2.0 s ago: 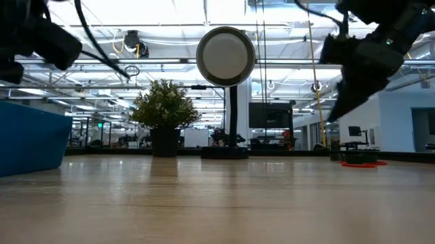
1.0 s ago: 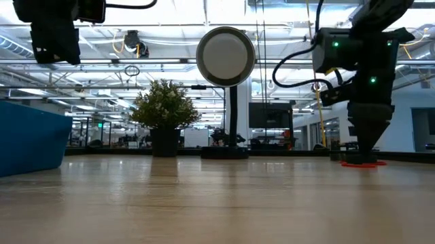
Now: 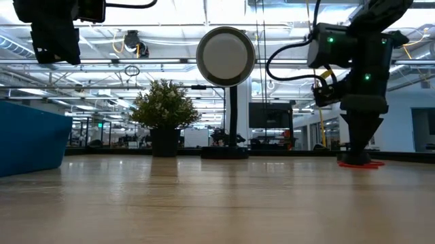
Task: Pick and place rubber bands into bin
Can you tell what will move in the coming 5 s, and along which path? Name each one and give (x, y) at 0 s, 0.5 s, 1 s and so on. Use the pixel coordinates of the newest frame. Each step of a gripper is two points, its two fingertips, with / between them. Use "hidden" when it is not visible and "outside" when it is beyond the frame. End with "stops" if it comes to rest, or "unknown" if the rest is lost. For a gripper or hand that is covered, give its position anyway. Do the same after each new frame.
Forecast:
wide black rubber band: (353, 159) (353, 159) (353, 159) (353, 159) (354, 158) (355, 156) (355, 154) (340, 138) (309, 87) (293, 62) (282, 57)
robot's left gripper: (79, 63)/(78, 55) (79, 63)/(78, 55) (79, 63)/(78, 55) (79, 63)/(78, 55) (79, 63)/(78, 55) (79, 63)/(78, 55) (81, 63)/(80, 55) (108, 45)/(106, 37) (155, 3)/outside (209, 6)/(208, 1) (235, 24)/(238, 14)
robot's right gripper: (354, 150)/(356, 147) (352, 149)/(353, 149) (352, 154)/(352, 154) (347, 153)/(348, 153) (353, 160)/(352, 159) (365, 175)/(365, 174) (358, 166)/(358, 166) (334, 123)/(334, 123) (293, 27)/(293, 27) (274, 9)/(274, 9) (261, 11)/(261, 11)

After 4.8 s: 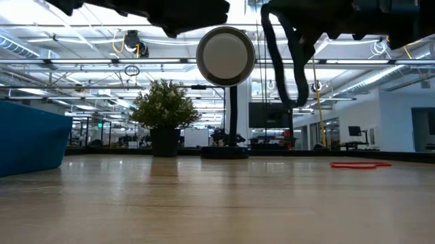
wide black rubber band: (285, 57) (278, 57) (270, 56) (262, 56) (254, 57) (249, 54) (213, 56) (116, 54) (24, 48) (11, 73) (14, 94)
robot's left gripper: (225, 16)/(226, 6) (243, 31)/(248, 23) (248, 32)/(254, 21) (259, 36)/(266, 27) (260, 41)/(262, 39) (261, 39)/(262, 39) (245, 38)/(245, 38) (154, 26)/(154, 26) outside outside outside
robot's right gripper: (266, 7)/(266, 7) (260, 15)/(259, 15) (258, 13)/(258, 13) (247, 9)/(247, 9) (248, 6)/(248, 6) (250, 1)/(248, 7) (286, 14)/(271, 35) (332, 79)/(318, 96) (340, 101)/(327, 114) (324, 104)/(316, 115) (322, 105)/(314, 116)

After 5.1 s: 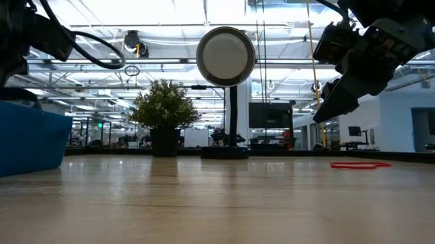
thin red rubber band: (360, 165) (360, 165) (360, 165) (360, 165) (360, 165) (360, 165) (360, 165) (361, 165) (362, 165) (349, 158) (306, 103)
robot's left gripper: outside outside outside (95, 35)/(93, 31) (105, 17)/(103, 13) (105, 17)/(103, 13) (105, 17)/(103, 13) (105, 17)/(103, 13) (105, 17)/(103, 12) (107, 12)/(105, 8) (113, 13)/(112, 9)
robot's right gripper: (322, 105)/(314, 116) (322, 105)/(314, 116) (325, 118)/(319, 125) (337, 130)/(342, 131) (363, 149)/(371, 148) (373, 161)/(381, 161) (376, 162)/(383, 161) (379, 162)/(382, 161) (375, 160)/(375, 160) (359, 148)/(359, 148) (298, 76)/(298, 76)

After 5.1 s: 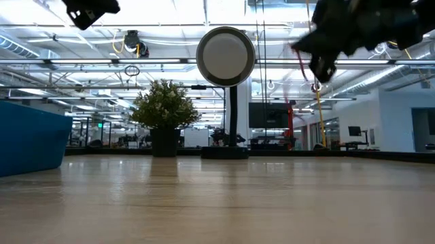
thin red rubber band: (296, 89) (272, 57) (256, 67) (242, 77) (245, 75) (241, 78) (241, 78) (241, 77) (213, 73) (113, 78) (15, 81)
robot's left gripper: (118, 11)/(116, 6) (169, 15)/outside (216, 24)/outside (234, 53)/(239, 37) (237, 56)/(243, 41) (239, 51)/(243, 43) (242, 46)/(242, 46) (243, 43)/(243, 43) (231, 39)/(231, 38) (121, 35)/(121, 35) outside
robot's right gripper: (292, 52)/(292, 52) (268, 1)/(268, 1) (241, 15)/(241, 15) (236, 30)/(236, 30) (236, 30)/(236, 30) (236, 30)/(236, 30) (237, 28)/(237, 28) (237, 28)/(237, 30) (258, 32)/(254, 44) (291, 60)/(286, 71) (287, 63)/(283, 73)

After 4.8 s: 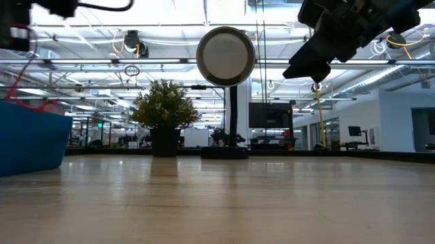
thin red rubber band: (24, 79) (1, 85) hidden hidden hidden hidden hidden hidden hidden hidden hidden
robot's left gripper: outside outside outside outside outside (28, 7)/outside outside (51, 4)/outside (89, 34)/(86, 29) (107, 38)/(105, 34) (112, 60)/(111, 57)
robot's right gripper: (289, 61)/(285, 72) (284, 66)/(281, 75) (284, 67)/(281, 76) (286, 69)/(283, 78) (287, 71)/(284, 80) (292, 71)/(288, 79) (320, 61)/(317, 69) (337, 59)/(334, 67) (338, 65)/(338, 71) (336, 67)/(337, 72) (331, 70)/(332, 75)

